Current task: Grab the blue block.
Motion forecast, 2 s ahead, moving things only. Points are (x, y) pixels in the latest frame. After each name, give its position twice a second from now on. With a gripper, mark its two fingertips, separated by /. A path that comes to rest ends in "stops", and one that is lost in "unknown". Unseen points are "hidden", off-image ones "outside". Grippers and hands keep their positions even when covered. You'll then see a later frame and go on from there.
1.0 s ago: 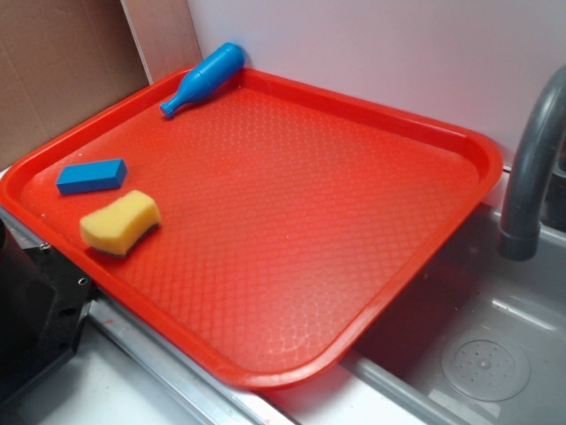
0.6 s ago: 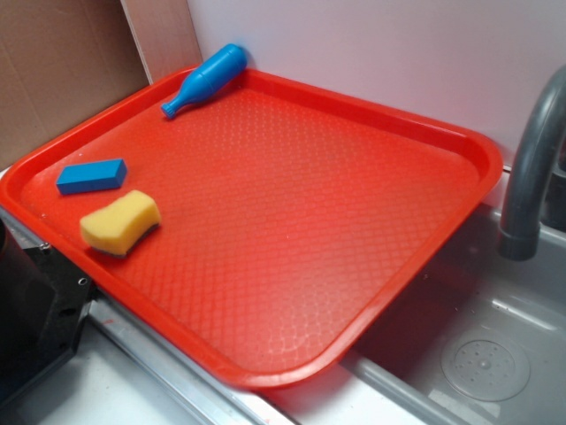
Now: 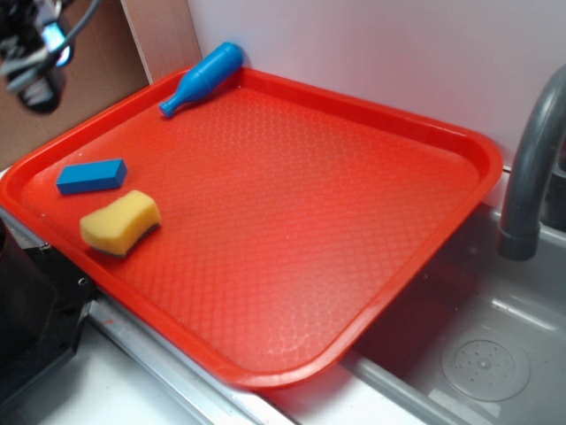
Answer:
blue rectangular block: (92, 176) (92, 176) (92, 176) (104, 148) (117, 120)
robot's right gripper: (65, 57)/(63, 93) (79, 115)/(70, 148) (117, 160)/(104, 194) (112, 177)/(104, 206) (141, 107)/(143, 139)

